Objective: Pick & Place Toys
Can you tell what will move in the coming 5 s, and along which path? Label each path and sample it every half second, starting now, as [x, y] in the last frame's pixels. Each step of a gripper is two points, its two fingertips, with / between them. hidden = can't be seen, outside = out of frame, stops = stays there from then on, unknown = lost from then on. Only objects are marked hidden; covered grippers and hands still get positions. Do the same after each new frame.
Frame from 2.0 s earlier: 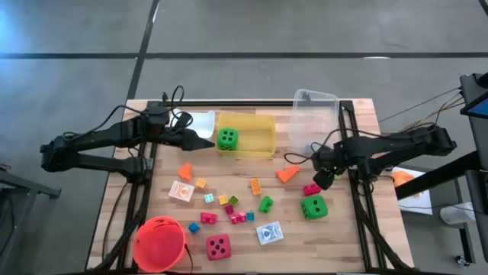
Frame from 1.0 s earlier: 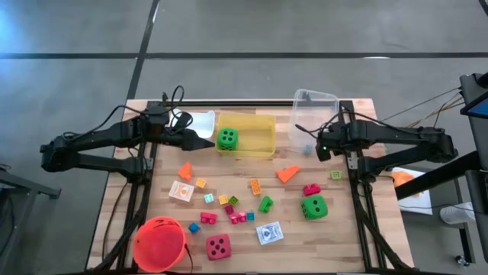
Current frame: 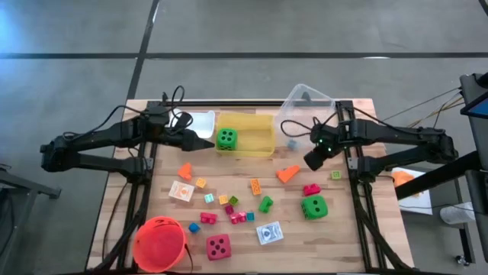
robot's right gripper: [314, 158]/[314, 158] [323, 181]/[323, 180] [326, 189]/[329, 177] [325, 183]/[334, 174] [327, 189]/[333, 178] [330, 191]/[333, 179] [329, 186]/[330, 173] [330, 181]/[331, 168] [335, 181]/[335, 168] [332, 181]/[333, 168] [336, 183]/[337, 170]

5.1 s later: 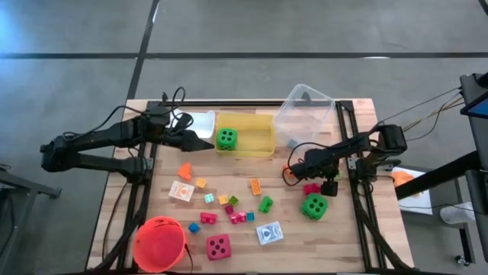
robot's right gripper: [337, 183]/[338, 170] [334, 183]/[335, 177] [333, 187]/[334, 181] [329, 191]/[330, 186] [319, 192]/[322, 188] [297, 173]/[300, 168] [295, 125]/[298, 120] [297, 120]/[301, 117] [301, 130]/[304, 126] [310, 144]/[312, 140] [304, 128]/[308, 126]

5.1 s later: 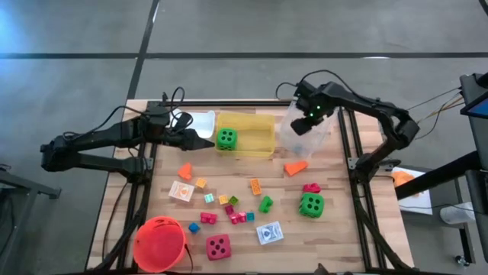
robot's left gripper: [212, 146]/[214, 145] [212, 146]/[214, 145] [212, 146]/[214, 145] [212, 146]/[214, 145] [211, 146]/[214, 146] [214, 147]/[217, 149] [221, 173]/[222, 179] [234, 186]/[234, 196] [254, 209]/[255, 221] [236, 189]/[240, 200] [226, 186]/[230, 190]
robot's right gripper: [303, 131]/[308, 128] [303, 136]/[307, 133] [304, 137]/[307, 135] [301, 140]/[309, 134] [303, 135]/[310, 129] [307, 145]/[314, 138] [306, 160]/[313, 152] [303, 174]/[309, 164] [307, 174]/[312, 163] [301, 210]/[300, 195] [279, 233]/[275, 218]

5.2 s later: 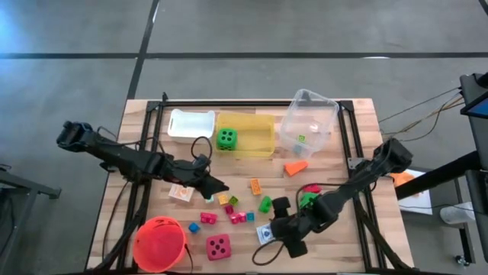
blue playing card box: [269, 233] [269, 233] [269, 233] [269, 233] [269, 234] [269, 235] [270, 234] [267, 223] [262, 193] [260, 179] [260, 180]
robot's left gripper: [224, 185]/[228, 189] [224, 183]/[228, 187] [224, 182]/[229, 187] [224, 182]/[229, 187] [224, 182]/[229, 187] [224, 182]/[229, 187] [224, 183]/[229, 187] [226, 185]/[231, 185] [246, 184]/[251, 182] [255, 184]/[259, 182] [258, 182]/[259, 182]
robot's right gripper: [276, 240]/[272, 225] [275, 242]/[271, 227] [277, 239]/[274, 220] [276, 240]/[274, 217] [274, 237]/[273, 214] [276, 241]/[270, 220] [276, 239]/[271, 225] [274, 234]/[271, 219] [263, 198]/[267, 181] [262, 191]/[265, 175] [261, 192]/[265, 173]

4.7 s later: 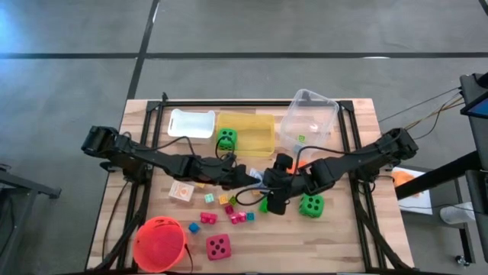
blue playing card box: [260, 180] [259, 180] [229, 148] [205, 124] [198, 124] [197, 126] stops
robot's left gripper: [256, 183]/[258, 182] [257, 181]/[258, 181] [230, 154]/[231, 154] [200, 121]/[202, 121] [201, 124]/[203, 124] [202, 129]/[204, 128] [200, 132]/[203, 131] [199, 133]/[205, 132] [196, 133]/[205, 131] [195, 132]/[201, 131] [193, 131]/[196, 130]
robot's right gripper: [262, 191]/[265, 175] [259, 192]/[263, 171] [262, 187]/[266, 172] [266, 186]/[269, 176] [269, 181]/[271, 175] stops

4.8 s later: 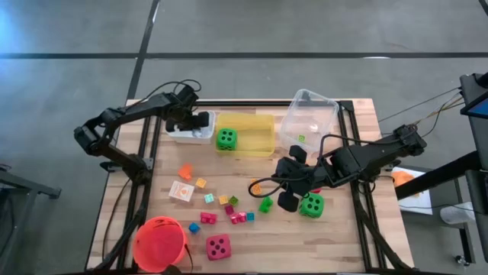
robot's left gripper: [195, 131]/[198, 130] [191, 131]/[196, 131] [188, 131]/[197, 130] [183, 134]/[192, 133] [182, 134]/[191, 133] [182, 139]/[191, 144] [182, 161]/[191, 164] [182, 163]/[190, 167] [183, 166]/[191, 171] [183, 171]/[190, 176] [186, 172]/[190, 175]

